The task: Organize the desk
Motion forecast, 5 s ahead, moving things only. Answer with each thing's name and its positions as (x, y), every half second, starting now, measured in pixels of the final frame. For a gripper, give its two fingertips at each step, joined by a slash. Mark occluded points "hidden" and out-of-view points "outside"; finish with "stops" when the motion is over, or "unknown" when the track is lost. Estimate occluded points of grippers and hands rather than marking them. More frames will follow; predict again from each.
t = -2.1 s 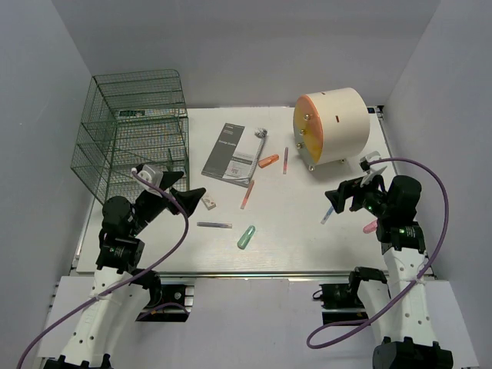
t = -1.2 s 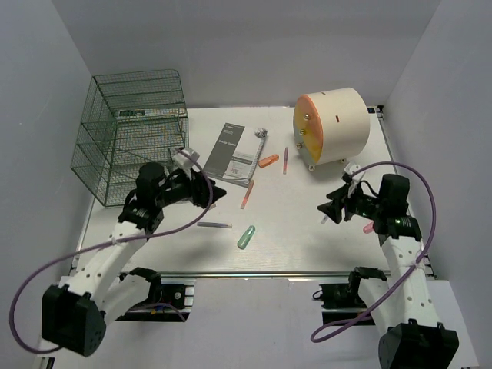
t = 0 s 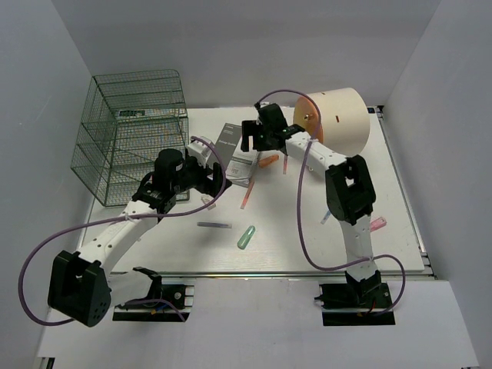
grey and white booklet: (234, 155) (234, 155) (233, 155) (233, 155) (233, 154) (242, 149) (248, 142) (249, 138) (250, 141) (248, 139) (248, 148)
thin orange pen: (248, 194) (248, 194) (248, 194) (248, 194) (248, 194) (261, 201) (282, 212) (298, 218) (311, 222) stops
short orange highlighter: (268, 161) (268, 161) (268, 161) (268, 161) (268, 161) (273, 162) (277, 163) (280, 163) stops
robot's left gripper: (214, 171)/(231, 182) (213, 171)/(230, 182) (212, 170)/(230, 182) (212, 171)/(230, 182) (211, 170)/(229, 181) (214, 159)/(233, 167) (214, 142)/(234, 147) (207, 157)/(226, 158) (214, 156)/(230, 159) (217, 153)/(231, 155) (229, 146)/(237, 150)
robot's right gripper: (243, 147)/(262, 146) (249, 146)/(266, 147) (250, 147)/(266, 149) (253, 146)/(258, 147) (255, 142)/(255, 142) (253, 129)/(253, 129) (250, 122)/(250, 122) (255, 119)/(256, 119) (257, 124)/(257, 124) (258, 119)/(258, 119) (256, 130)/(256, 130)

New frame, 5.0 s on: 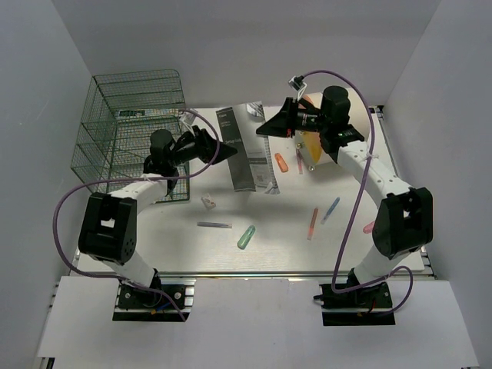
grey and white booklet: (248, 148) (247, 148) (245, 149) (241, 151) (232, 164) (232, 165) (233, 162) (233, 157) (231, 133) (194, 133) (160, 144)
robot's left gripper: (229, 146)/(237, 150) (235, 148)/(239, 152) (239, 148)/(238, 149) (234, 146)/(235, 146) (224, 165)/(225, 166) (224, 167)/(225, 168) (226, 164)/(226, 166) (219, 152)/(223, 158) (172, 127)/(198, 135) (172, 122)/(197, 134) (177, 131)/(198, 149)
robot's right gripper: (256, 130)/(256, 130) (257, 129)/(257, 129) (258, 131)/(258, 131) (261, 123)/(266, 118) (263, 140)/(270, 127) (256, 161)/(258, 141) (249, 157)/(248, 149) (250, 156)/(249, 154) (249, 132)/(249, 130) (208, 132)/(208, 130) (176, 143)/(176, 141)

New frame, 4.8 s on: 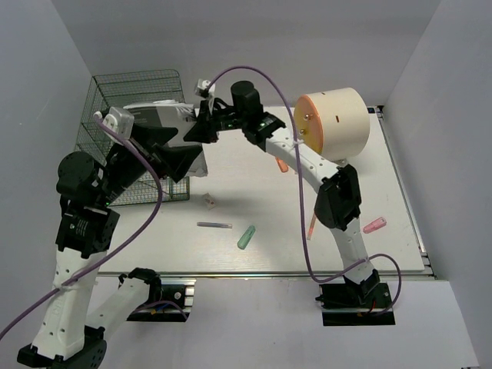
grey and white booklet: (167, 139) (151, 150) (144, 154) (137, 161) (126, 171) (119, 176) stops
robot's left gripper: (178, 128)/(200, 144) (182, 136)/(201, 154) (181, 136)/(200, 154) (184, 145)/(203, 163) (183, 148)/(202, 167) (188, 152)/(200, 164) (224, 152)/(231, 157) (267, 132)/(277, 136) (292, 118)/(301, 120) (301, 113)/(308, 115) (305, 115)/(312, 116)
robot's right gripper: (184, 137)/(184, 135) (167, 149)/(167, 148) (156, 154)/(156, 152) (146, 159)/(147, 157) (146, 169)/(148, 148) (171, 121)/(171, 121) (272, 136)/(278, 129) (334, 130)/(334, 130) (342, 135)/(342, 135) stops

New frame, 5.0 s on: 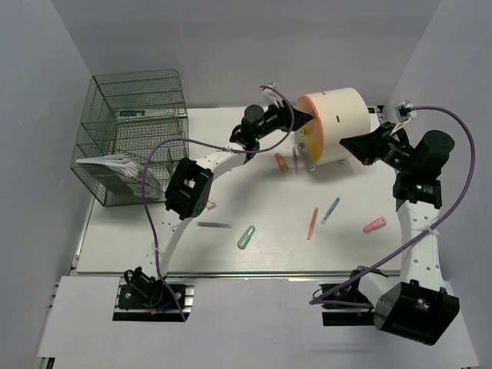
small white eraser: (208, 201) (208, 201) (208, 201) (208, 201) (208, 201) (208, 201) (208, 201) (208, 201) (209, 201) (229, 177) (258, 146)
robot's left gripper: (305, 115)/(312, 116) (306, 117)/(309, 117) (294, 121)/(297, 121) (284, 124)/(294, 124) (270, 122)/(283, 122) (227, 147)/(228, 147) (197, 194)/(212, 189) (199, 203)/(214, 197) (202, 205)/(215, 200) (209, 200)/(216, 197) (257, 130)/(263, 128)
robot's right gripper: (341, 139)/(341, 139) (341, 140)/(341, 140) (340, 142)/(340, 142) (336, 145)/(343, 141) (333, 149)/(340, 143) (295, 166)/(298, 161) (281, 192)/(289, 179) (284, 190)/(294, 177) (286, 190)/(295, 176) (291, 185)/(300, 174) (318, 162)/(318, 162)

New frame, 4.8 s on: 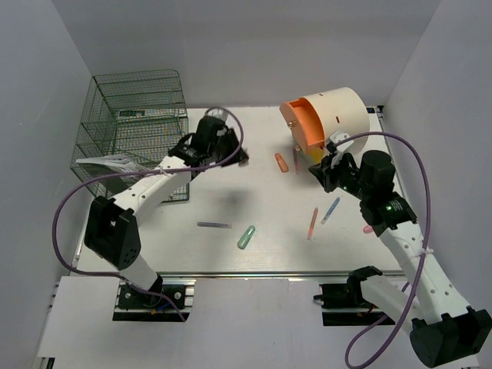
small white eraser: (244, 159) (283, 124) (307, 103) (308, 101) hidden hidden hidden hidden hidden hidden hidden
robot's left gripper: (240, 159)/(247, 157) (285, 104)/(290, 102) (308, 102)/(314, 102) (303, 100)/(310, 100) (301, 102)/(313, 102) (290, 113)/(290, 113) (212, 163)/(233, 169) (209, 184)/(231, 194) stops
robot's right gripper: (310, 167)/(310, 167) (329, 155)/(329, 155) (331, 155)/(331, 155) (330, 156)/(330, 156) (330, 157)/(330, 157) (313, 167)/(314, 165) (281, 151)/(281, 151) (290, 139)/(290, 139) (299, 130)/(299, 130) (309, 121)/(309, 121) (313, 121)/(313, 121)

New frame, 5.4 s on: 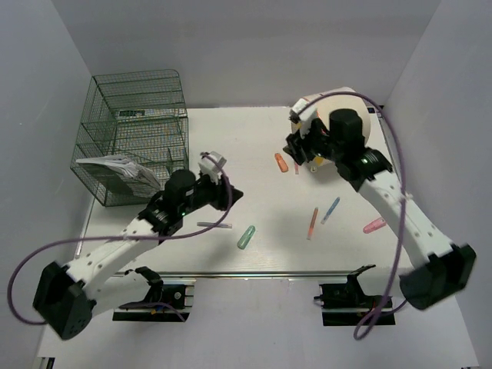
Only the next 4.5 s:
yellow drawer: (308, 135) (308, 135) (308, 135) (308, 135) (308, 135) (308, 135) (308, 135) (308, 136) (304, 138) (297, 139)
robot's left gripper: (235, 188)/(243, 193) (286, 156)/(289, 156) (295, 141)/(302, 137) (297, 135)/(304, 130) (299, 132)/(304, 127) (299, 133)/(304, 129) (300, 135)/(305, 130) (303, 134)/(305, 131) (296, 138)/(298, 135) (287, 138)/(289, 135)
robot's right gripper: (284, 148)/(293, 137) (323, 156)/(323, 156) (332, 153)/(332, 153) (333, 154)/(333, 154) stops

